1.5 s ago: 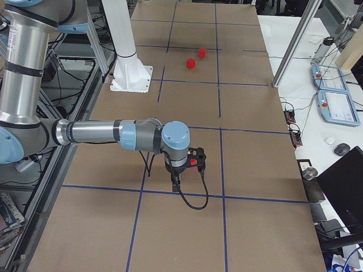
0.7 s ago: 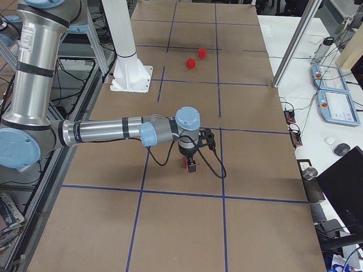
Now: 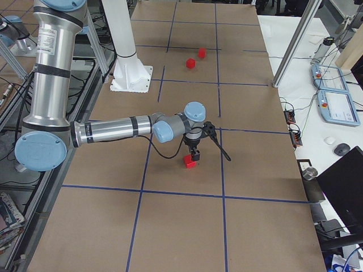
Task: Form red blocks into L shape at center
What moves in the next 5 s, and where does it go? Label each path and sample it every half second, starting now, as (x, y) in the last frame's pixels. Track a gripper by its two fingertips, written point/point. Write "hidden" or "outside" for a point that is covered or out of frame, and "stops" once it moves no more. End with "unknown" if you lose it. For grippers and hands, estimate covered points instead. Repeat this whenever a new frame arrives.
red block: (190, 162) (190, 162) (190, 162) (191, 163) (193, 143) (195, 123) (196, 104) (195, 89) (193, 77) (191, 78) (191, 79)
robot's right gripper: (187, 145)/(193, 160) (187, 150)/(193, 164) (187, 156)/(193, 169) (187, 156)/(194, 170) (188, 157)/(192, 165) (196, 130)/(198, 137) (197, 101)/(198, 107) (196, 81)/(196, 86) (194, 76)/(193, 81) (192, 77)/(192, 82) (191, 78)/(191, 83)

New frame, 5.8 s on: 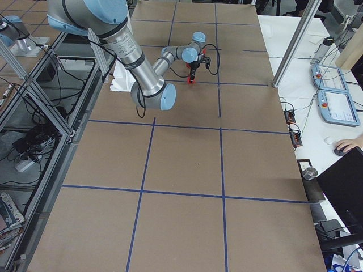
robot's left gripper: outside/(193, 1) outside/(193, 1) outside/(192, 1) outside/(193, 1) outside/(198, 0) outside (209, 5)/(204, 9) (210, 20)/(203, 23) (200, 43)/(194, 47) (193, 54)/(187, 59) (193, 56)/(188, 62)
robot's right gripper: (191, 79)/(191, 83) (190, 78)/(190, 84) (191, 74)/(191, 81) (204, 64)/(203, 73) (223, 81)/(226, 92) (228, 120)/(236, 133) (193, 163)/(200, 182) (179, 172)/(183, 191) stops

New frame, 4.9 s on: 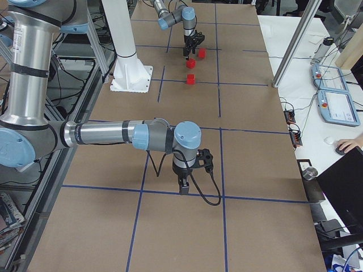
red block: (191, 63) (191, 63) (191, 63) (191, 63) (193, 62) (195, 63) (199, 70) (201, 74) (199, 76) (198, 79) (198, 79)
robot's left gripper: (193, 56)/(188, 62) (193, 59)/(188, 65) (193, 61)/(187, 67) (193, 63)/(188, 69) (193, 64)/(189, 69) (196, 63)/(193, 67) (199, 70)/(199, 75) (201, 75)/(202, 79) (198, 78)/(199, 82) stops

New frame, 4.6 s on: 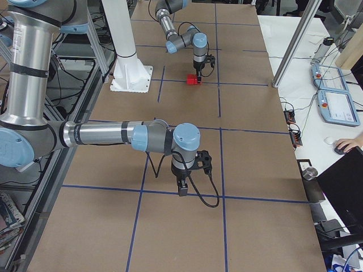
robot's left gripper: (198, 80)/(198, 85) (198, 80)/(198, 85) (198, 80)/(198, 85) (198, 80)/(198, 85) (198, 80)/(198, 85) (197, 80)/(198, 85) (197, 80)/(198, 85) (197, 80)/(197, 85) (197, 80)/(197, 85) (197, 76)/(197, 84) (201, 63)/(202, 70)

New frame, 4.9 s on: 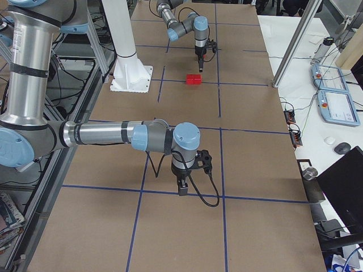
red block: (202, 53) (202, 53) (202, 53) (202, 53) (202, 53) (202, 53) (202, 53) (201, 53) (201, 53) (198, 57) (196, 62)
robot's left gripper: (200, 66)/(201, 73) (207, 50)/(207, 57) (207, 46)/(207, 52) (206, 47)/(206, 53) (205, 48)/(205, 55) (203, 50)/(203, 57) (203, 51)/(202, 57) (202, 53)/(202, 57) (202, 52)/(203, 56) (201, 54)/(205, 57) (193, 63)/(200, 64)

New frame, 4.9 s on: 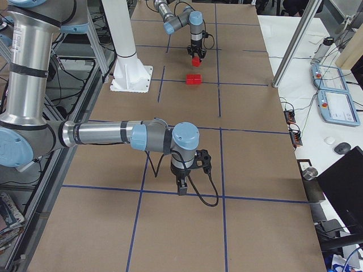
red block: (196, 61) (196, 65) (197, 68) (198, 71) (198, 72) (198, 73) (198, 73) stops
robot's left gripper: (194, 62)/(200, 64) (195, 69)/(202, 70) (194, 72)/(201, 72) (194, 73)/(201, 73) (194, 73)/(201, 73) (195, 74)/(202, 74) (195, 75)/(202, 74) (194, 75)/(201, 74) (192, 76)/(200, 75) (192, 76)/(199, 76) (189, 75)/(201, 75)

